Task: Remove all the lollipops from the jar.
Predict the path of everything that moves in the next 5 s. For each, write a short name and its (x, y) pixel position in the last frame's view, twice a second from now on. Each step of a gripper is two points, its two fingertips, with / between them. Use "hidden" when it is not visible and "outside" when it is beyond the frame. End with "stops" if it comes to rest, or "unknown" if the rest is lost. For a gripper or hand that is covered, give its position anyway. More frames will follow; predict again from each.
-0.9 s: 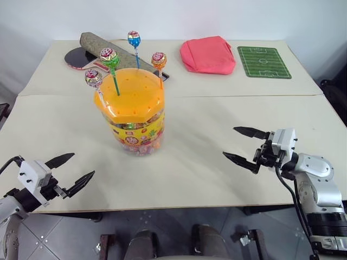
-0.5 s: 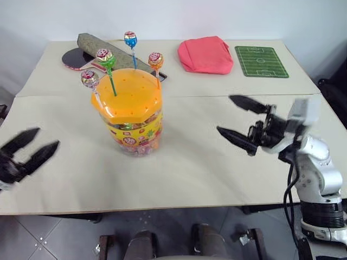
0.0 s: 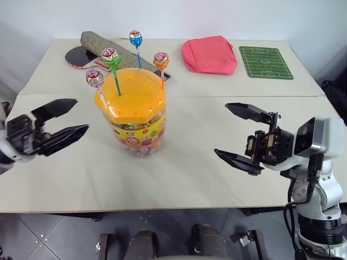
white lollipop: (97, 86) (99, 82) (66, 103) (60, 151) (72, 154) (71, 153) (73, 151) (66, 155) (73, 151) (70, 153) (68, 154)
green lollipop: (112, 66) (116, 65) (113, 66) (117, 65) (115, 66) (112, 66) (114, 62) (38, 65) (86, 170) (91, 171) (90, 172)
orange lollipop: (161, 67) (166, 66) (163, 66) (166, 66) (164, 66) (161, 66) (165, 65) (156, 67) (166, 66) (162, 66) (171, 51)
left gripper: (78, 100)/(89, 126) (102, 96)/(107, 106) (77, 113)/(79, 115) (62, 157)/(65, 158) (63, 139)/(77, 148) (110, 72)/(119, 101) (123, 74)/(127, 85) (55, 75)/(55, 77) (89, 176)/(91, 178) (75, 136)/(85, 151) (63, 117)/(70, 136)
right gripper: (225, 105)/(214, 149) (224, 105)/(213, 148) (207, 122)/(204, 163) (195, 134)/(199, 171) (214, 111)/(211, 152) (236, 94)/(223, 133) (232, 95)/(218, 133) (209, 100)/(205, 146) (197, 139)/(201, 171) (192, 96)/(184, 125) (185, 75)/(179, 92)

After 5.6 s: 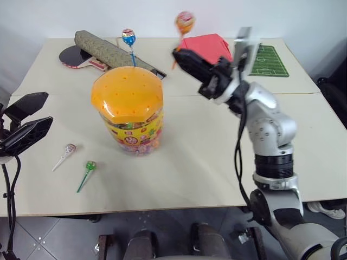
white lollipop: (65, 155) (65, 155) (63, 156) (62, 157) (56, 161) (52, 163) stops
green lollipop: (88, 173) (88, 174) (86, 174) (85, 175) (79, 179) (76, 180) stops
orange lollipop: (182, 34) (218, 63) (241, 95) (264, 128) (262, 129) (258, 128) stops
blue lollipop: (130, 44) (131, 44) (128, 44) (125, 44) (117, 45) (110, 47) (112, 47) (114, 41) (142, 31) (237, 105) (256, 135)
left gripper: (48, 94)/(53, 118) (43, 93)/(50, 119) (33, 93)/(44, 115) (24, 92)/(37, 112) (24, 88)/(38, 108) (25, 87)/(38, 107) (25, 87)/(39, 106) (27, 84)/(40, 104) (38, 92)/(49, 115) (87, 135)/(89, 168) (86, 145)/(92, 173)
right gripper: (176, 49)/(172, 53) (188, 52)/(184, 58) (181, 50)/(175, 58) (173, 48)/(165, 59) (119, 54)/(111, 63) (115, 56)/(114, 58) (123, 54)/(115, 63) (100, 45)/(97, 48) (129, 27)/(127, 30) (230, 106)/(229, 108) (250, 122)/(247, 134)

